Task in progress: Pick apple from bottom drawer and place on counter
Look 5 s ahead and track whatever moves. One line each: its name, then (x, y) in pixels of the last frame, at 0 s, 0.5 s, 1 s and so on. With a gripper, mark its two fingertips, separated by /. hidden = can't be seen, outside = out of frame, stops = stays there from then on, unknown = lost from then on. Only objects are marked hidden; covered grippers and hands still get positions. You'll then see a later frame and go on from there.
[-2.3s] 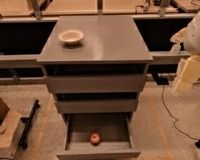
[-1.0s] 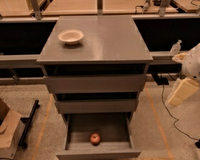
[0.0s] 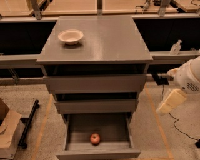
robot gripper with yellow fingers: (159, 113)/(159, 109) (148, 118)/(149, 115) (137, 123)/(138, 121) (129, 126)/(131, 124) (124, 127)/(125, 125) (114, 127)/(115, 126) (110, 127)/(111, 127) (108, 128)/(110, 128) (104, 129)/(106, 129) (101, 130)/(103, 130) (98, 132)/(100, 132)

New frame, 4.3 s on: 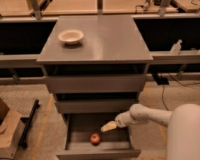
red apple: (95, 138) (95, 138) (95, 138) (95, 138) (95, 138) (95, 138) (95, 139) (94, 139) (94, 138) (96, 134) (101, 127)
robot gripper with yellow fingers: (102, 130)/(104, 129) (99, 132)/(101, 131) (95, 134)/(98, 133) (92, 136)/(94, 135) (89, 138)/(92, 137) (87, 140)/(90, 138) (86, 141)/(89, 139) (87, 141)/(90, 139) (89, 139)/(91, 138) (92, 135)/(93, 134) (96, 129)/(98, 128)

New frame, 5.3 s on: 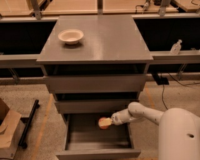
red apple: (104, 123) (105, 125) (105, 127) (108, 129) (110, 126) (112, 122) (114, 118) (116, 111) (117, 107) (118, 100) (123, 87)
robot gripper with yellow fingers: (99, 124)/(101, 123) (101, 126)/(102, 125) (101, 128)/(102, 128) (104, 130)/(106, 129) (106, 128)/(108, 127) (108, 125)/(109, 123) (109, 122)/(111, 120) (111, 115)/(113, 113) (112, 111)/(113, 109) (114, 105)/(115, 103) (119, 92)/(120, 90)

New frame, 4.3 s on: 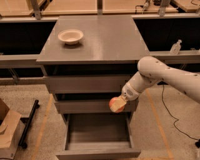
red apple: (117, 105) (122, 91) (126, 78) (130, 67) (130, 63) (131, 58) (132, 52) (132, 46) (131, 44) (130, 45) (128, 45)
robot gripper with yellow fingers: (112, 109)/(114, 107) (117, 96)/(118, 94) (122, 83)/(123, 81) (125, 73)/(126, 71) (126, 68)/(127, 66) (126, 63)/(128, 61) (127, 58)/(128, 55) (127, 52)/(128, 49) (126, 49)/(127, 47) (124, 49)/(126, 47) (123, 49)/(124, 47)

